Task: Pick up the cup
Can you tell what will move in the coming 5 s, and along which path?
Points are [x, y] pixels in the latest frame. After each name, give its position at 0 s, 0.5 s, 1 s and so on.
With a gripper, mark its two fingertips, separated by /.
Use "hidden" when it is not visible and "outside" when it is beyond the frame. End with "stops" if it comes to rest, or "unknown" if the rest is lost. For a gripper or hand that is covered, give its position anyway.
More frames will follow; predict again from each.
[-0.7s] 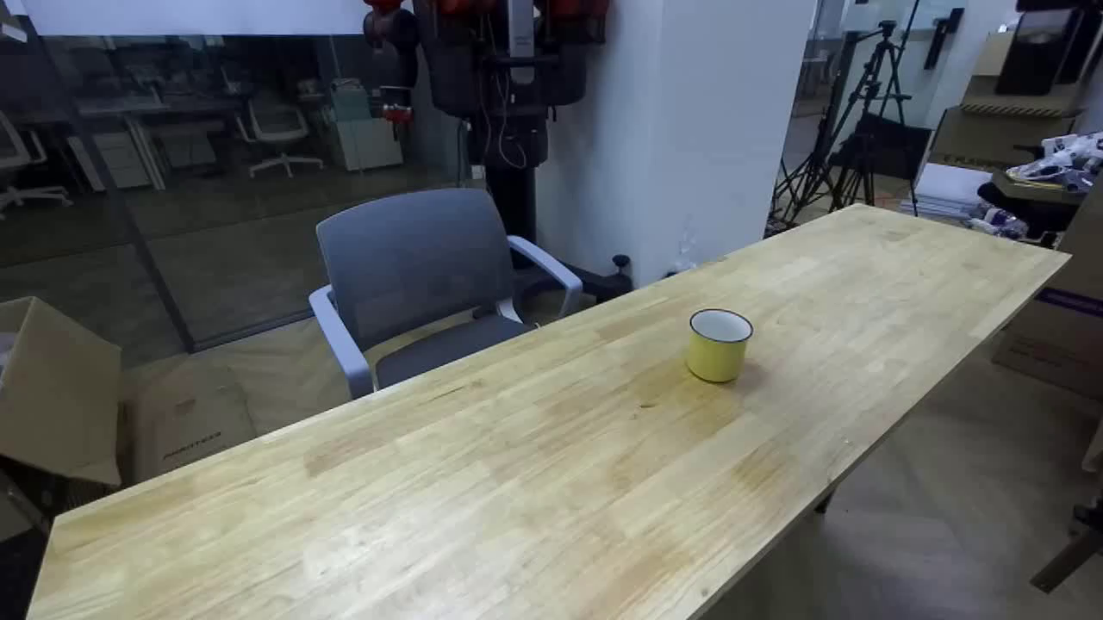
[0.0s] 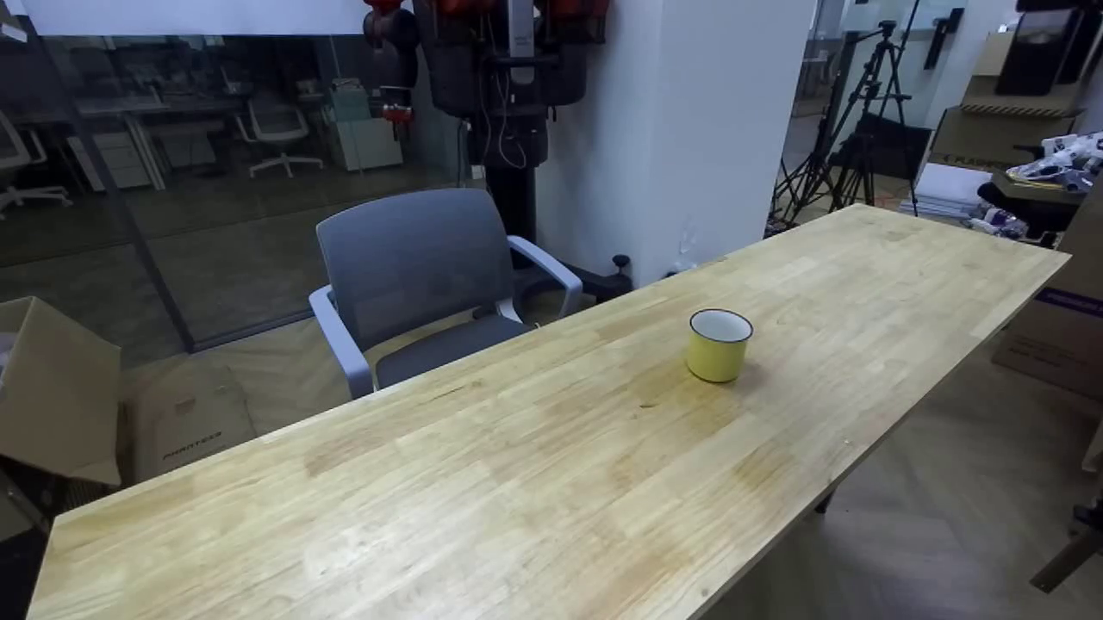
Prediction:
black two-finger gripper: [1012, 93]/[1067, 83] [931, 129]/[984, 118] [849, 165]/[900, 153] [803, 197]/[853, 183] [779, 227]/[829, 208] [746, 251]/[790, 233] [723, 278]/[764, 259] [711, 292]/[752, 275] [699, 312]/[743, 297] [686, 332]/[733, 320] [686, 344]/[724, 334]

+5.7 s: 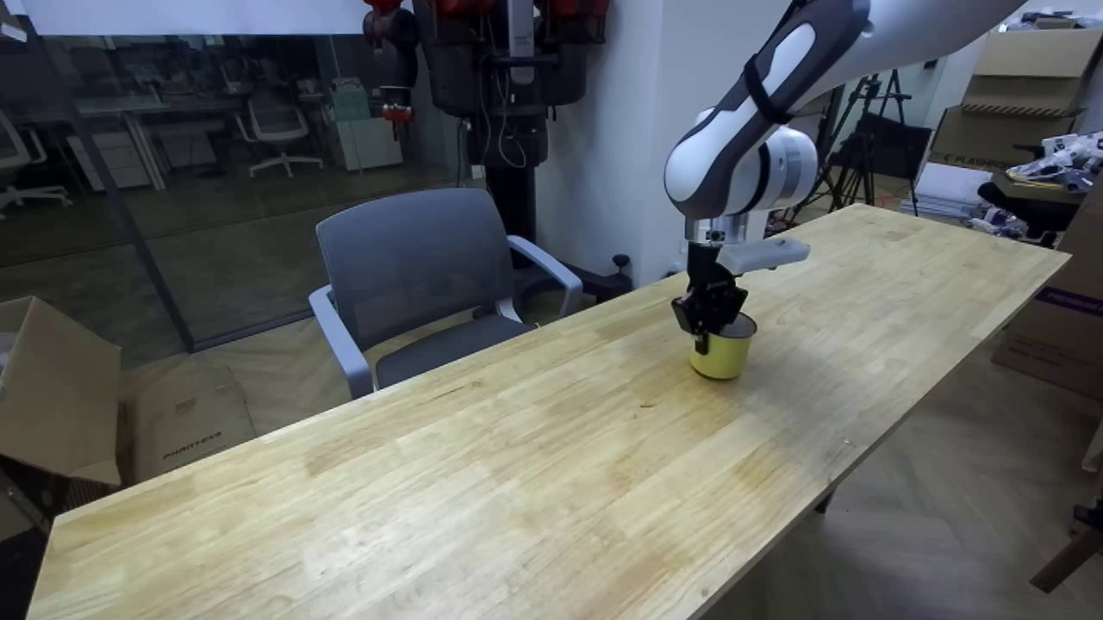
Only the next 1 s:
black two-finger gripper: [701, 351]/[712, 344] [706, 353]/[717, 346] [713, 332]/[743, 322]

